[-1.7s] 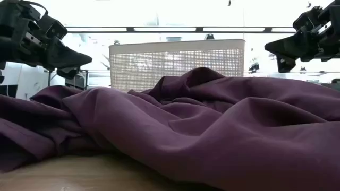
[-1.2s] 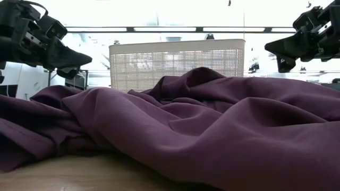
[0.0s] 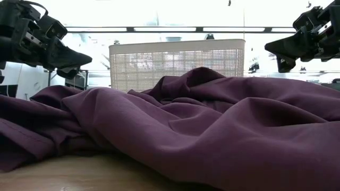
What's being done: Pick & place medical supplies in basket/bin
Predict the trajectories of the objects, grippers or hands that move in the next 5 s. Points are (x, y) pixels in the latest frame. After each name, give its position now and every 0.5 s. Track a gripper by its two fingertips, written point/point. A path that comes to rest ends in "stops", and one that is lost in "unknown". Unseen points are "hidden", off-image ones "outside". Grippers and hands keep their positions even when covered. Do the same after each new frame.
white gauze roll: hidden hidden hidden hidden hidden hidden hidden hidden hidden (254, 50) (226, 34)
robot's right gripper: (265, 47)/(265, 47) (265, 47)/(265, 47) (265, 46)/(265, 46) (259, 58)/(259, 58) (256, 39)/(257, 49) (265, 76)/(274, 81) (275, 108)/(287, 109) (276, 123)/(287, 123) (278, 120)/(281, 120) (252, 64)/(255, 65) (219, 30)/(220, 32)

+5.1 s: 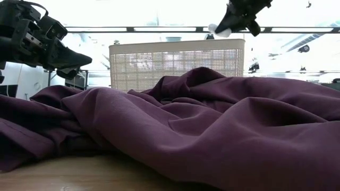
robot's right gripper: (217, 34)/(218, 35) (211, 32)/(218, 39) outside/(279, 8) outside outside outside outside outside outside outside (210, 24)/(213, 28)

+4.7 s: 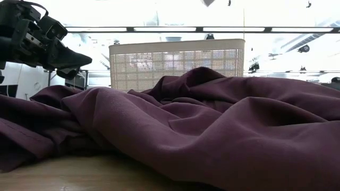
robot's left gripper: (87, 63)/(87, 63) (87, 63)/(87, 63) (87, 63)/(87, 63) (87, 63)/(87, 63) (87, 63)/(87, 63) (87, 63)/(87, 63) (87, 63)/(87, 63) (87, 63)/(87, 63) (89, 59)/(89, 59) (100, 16)/(97, 10) (90, 34)/(94, 27)
robot's right gripper: outside (206, 48)/(210, 51) (200, 78)/(201, 78) (204, 99)/(205, 99) (201, 88)/(203, 89) (186, 29)/(188, 39) outside/(217, 2) (251, 26)/(247, 33) (251, 42)/(251, 42) stops

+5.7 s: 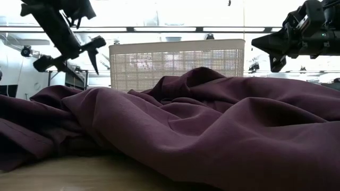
red bandage roll: hidden hidden hidden hidden hidden (99, 60) (119, 31) (132, 35) hidden hidden hidden
robot's left gripper: (84, 77)/(96, 71) (74, 96)/(87, 89) (75, 110)/(89, 104) (77, 122)/(89, 117) (82, 107)/(89, 104) (100, 60)/(104, 55) (119, 25)/(122, 20) (140, 33)/(143, 28) (139, 34)/(147, 24) (130, 23)/(135, 2) (90, 18)/outside
robot's right gripper: (251, 43)/(251, 43) (251, 43)/(251, 43) (252, 51)/(252, 51) stops

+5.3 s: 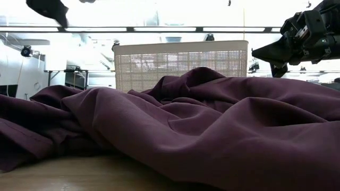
white printed pouch: hidden hidden hidden (22, 102) (22, 103) (23, 73) (39, 105) (39, 105) (39, 105) (39, 105) (41, 100)
robot's left gripper: (66, 25)/(81, 4) (17, 51)/(39, 44) outside/(1, 90) outside outside (1, 46)/(1, 46) (10, 35)/(10, 35) (52, 36)/(53, 19) (37, 61)/(19, 35) (23, 71)/outside (16, 102)/outside

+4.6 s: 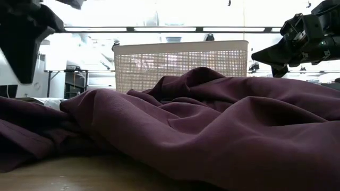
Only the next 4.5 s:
white printed pouch: (39, 105) (42, 92) (46, 70) (43, 81) (37, 103) (36, 107) (36, 107) hidden hidden (42, 83)
robot's left gripper: (22, 78)/outside (19, 107)/(2, 123) (3, 147)/outside outside outside outside outside (14, 140)/(6, 146) (25, 121)/(21, 124) (30, 69)/(26, 68)

